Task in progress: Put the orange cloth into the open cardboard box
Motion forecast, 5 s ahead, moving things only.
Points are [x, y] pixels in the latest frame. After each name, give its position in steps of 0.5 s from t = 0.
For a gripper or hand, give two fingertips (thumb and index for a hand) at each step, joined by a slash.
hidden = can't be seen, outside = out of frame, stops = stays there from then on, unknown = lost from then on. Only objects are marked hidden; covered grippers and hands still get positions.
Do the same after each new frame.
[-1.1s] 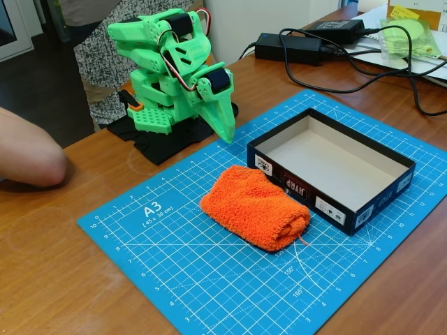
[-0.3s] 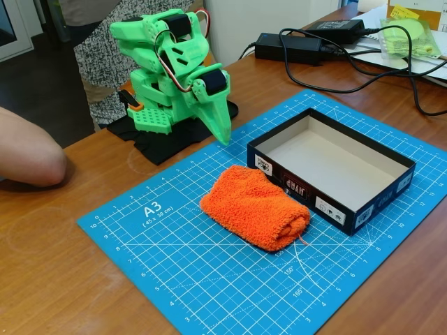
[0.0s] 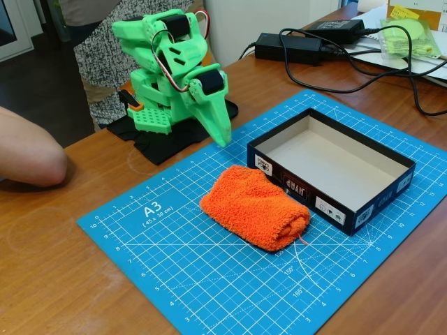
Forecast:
orange cloth: [255, 208] [255, 208] [255, 208] [259, 197] [266, 180] [282, 156] [319, 125] [341, 133] [351, 136] [360, 138] [354, 141]
black open cardboard box: [331, 170] [331, 170] [331, 170] [333, 169] [335, 168] [342, 164] [357, 153] stops
human hand: outside outside outside outside outside outside outside outside outside [1, 272]/[30, 280] [0, 232]/[23, 240]
gripper: [226, 145]/[228, 144] [224, 136]/[236, 130] [228, 171]/[246, 179] [226, 198]/[230, 202] [235, 169]/[236, 169] [279, 136]/[280, 137] [297, 105]/[298, 105] [337, 113]/[338, 113] [351, 116]/[352, 117] [345, 122]/[376, 125] [330, 99]/[367, 101]

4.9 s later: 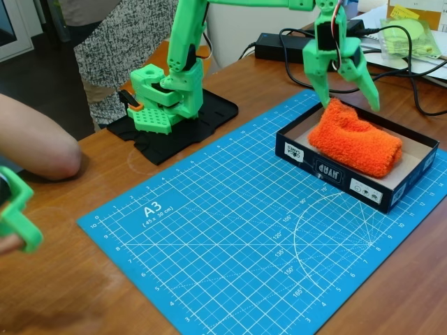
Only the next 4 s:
gripper: [332, 111]/[368, 115] [326, 41]/[366, 25] [248, 77]/[248, 77] [240, 133]/[240, 133] [237, 137]/[237, 137] stops

